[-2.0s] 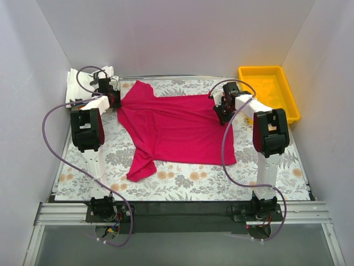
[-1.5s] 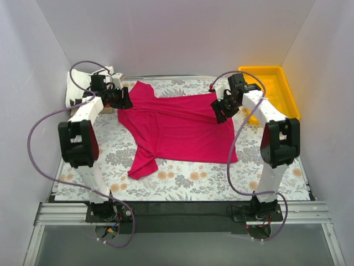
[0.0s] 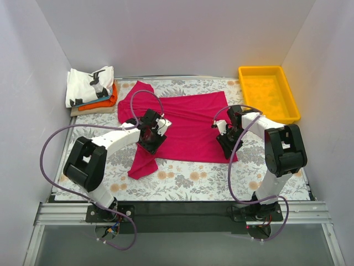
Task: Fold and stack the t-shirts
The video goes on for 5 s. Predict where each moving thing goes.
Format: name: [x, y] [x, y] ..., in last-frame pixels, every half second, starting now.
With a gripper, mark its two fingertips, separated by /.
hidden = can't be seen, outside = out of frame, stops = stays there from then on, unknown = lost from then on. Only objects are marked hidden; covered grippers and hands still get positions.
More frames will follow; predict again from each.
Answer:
magenta t-shirt: [174, 128] [173, 129] [173, 129] [172, 130] [172, 131] [172, 133] [173, 136] [175, 139] stops
robot's left gripper: [148, 148]/[154, 152] [127, 149]/[128, 150] [111, 151]/[115, 153] [132, 142]/[138, 149] [140, 180]/[143, 193] [144, 188]/[144, 190] [160, 191]/[160, 201] [146, 151]/[151, 155] [125, 131]/[131, 133] [124, 130]/[127, 130] [112, 117]/[116, 118]
robot's right gripper: [226, 158]/[230, 155] [227, 158]/[231, 155] [227, 158]/[231, 155] [225, 155]/[229, 151] [229, 153]/[233, 149] [231, 149]/[236, 145] [231, 148]/[236, 143] [230, 152]/[233, 149] [237, 169]/[240, 165] [233, 157]/[236, 154] [234, 162]/[237, 160]

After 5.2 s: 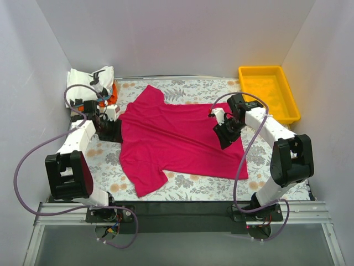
robot's left gripper: [115, 141]/[123, 142] [121, 154]/[123, 154] [121, 156]/[123, 156] [122, 155]/[123, 155] [140, 156]/[147, 158] [124, 143]/[127, 143] [127, 151]/[132, 150] [122, 154]/[123, 154] [108, 150]/[115, 151] [115, 121]/[120, 121] [136, 107]/[140, 107]
robot's right gripper: [222, 148]/[226, 144] [222, 150]/[226, 146] [223, 151]/[227, 147] [223, 152]/[227, 147] [224, 154]/[228, 150] [224, 156]/[228, 152] [225, 157]/[229, 153] [227, 160]/[231, 156] [229, 163]/[233, 159] [231, 166]/[234, 162] [222, 111]/[223, 110]

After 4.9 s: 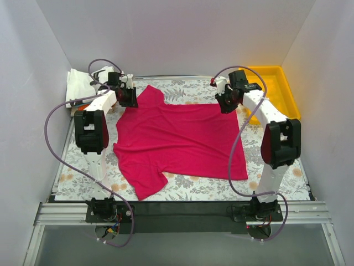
magenta t-shirt: [175, 141] [175, 140] [173, 132] [173, 128] [173, 128] [173, 130] [173, 134] stops
robot's left gripper: [134, 106]/[138, 107] [137, 105]/[140, 105] [138, 92]/[144, 92] [130, 88]/[138, 91] [126, 146]/[132, 150] [126, 164]/[129, 169] [133, 162]/[137, 169] [130, 87]/[138, 89] [130, 88]/[139, 89] [126, 91]/[135, 91] [127, 95]/[135, 95]
robot's right gripper: [222, 113]/[224, 111] [224, 109]/[225, 109] [226, 96]/[227, 95] [221, 95]/[230, 88] [221, 154]/[225, 150] [228, 163]/[231, 160] [229, 160]/[233, 153] [225, 88]/[230, 84] [227, 92]/[235, 89] [225, 96]/[229, 95] [226, 95]/[226, 95]

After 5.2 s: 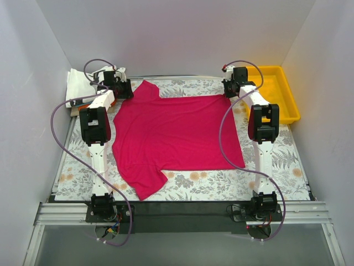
magenta t-shirt: [173, 136] [173, 136] [173, 135] [174, 135] [174, 139] [174, 141] [174, 143] stops
robot's left gripper: [129, 96]/[134, 96] [134, 94]/[135, 94] [133, 92]/[135, 92] [127, 88]/[128, 88] [125, 100]/[126, 100] [123, 103]/[124, 104] [125, 109]/[126, 109] [125, 111]/[126, 111] [125, 111]/[126, 111] [125, 110]/[126, 110] [125, 116]/[126, 117]
robot's right gripper: [225, 95]/[226, 95] [225, 95]/[226, 95] [227, 94]/[228, 94] [229, 91]/[230, 91] [233, 100]/[234, 100] [231, 103]/[231, 103] [230, 108]/[231, 108] [230, 116]/[231, 115] [229, 111]/[233, 108] [231, 114]/[231, 113] [233, 116]/[233, 116]

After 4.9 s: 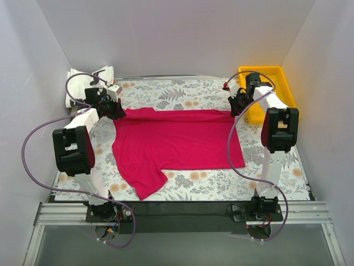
robot's left gripper: [125, 114]/[126, 115] [124, 122]/[128, 124] [126, 103]/[132, 105] [131, 110]/[136, 111] [126, 107]/[132, 108] [127, 111]/[131, 111] [130, 107]/[131, 107] [128, 106]/[129, 106] [128, 108]/[132, 109] [128, 105]/[132, 106] [129, 109]/[131, 109]
robot's right gripper: [232, 116]/[233, 115] [232, 122]/[237, 117] [228, 116]/[232, 112] [228, 124]/[230, 122] stops

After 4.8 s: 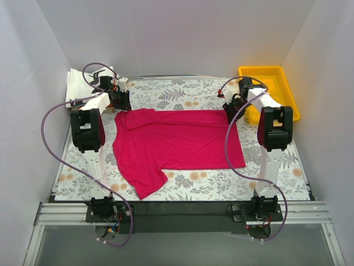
magenta t-shirt: [174, 144] [174, 144] [174, 144] [174, 144] [175, 144] [175, 144] [175, 144] [175, 144] [175, 144] [174, 140] [173, 134]
robot's left gripper: [129, 108]/[132, 109] [130, 109]/[131, 109] [132, 113]/[133, 114] [134, 143]/[135, 145] [141, 123]/[145, 127] [147, 124]/[152, 127] [153, 125]/[154, 125] [159, 137]/[162, 140] [136, 118]/[139, 119] [127, 115]/[131, 115] [130, 117]/[135, 119]
robot's right gripper: [229, 123]/[231, 121] [229, 123]/[231, 121] [230, 123]/[231, 121] [230, 123]/[232, 121] [232, 124]/[234, 122] [232, 125]/[234, 123] [232, 125]/[234, 123] [233, 124]/[234, 122] [231, 121]/[233, 119] [231, 122]/[234, 120] [231, 121]/[237, 114]

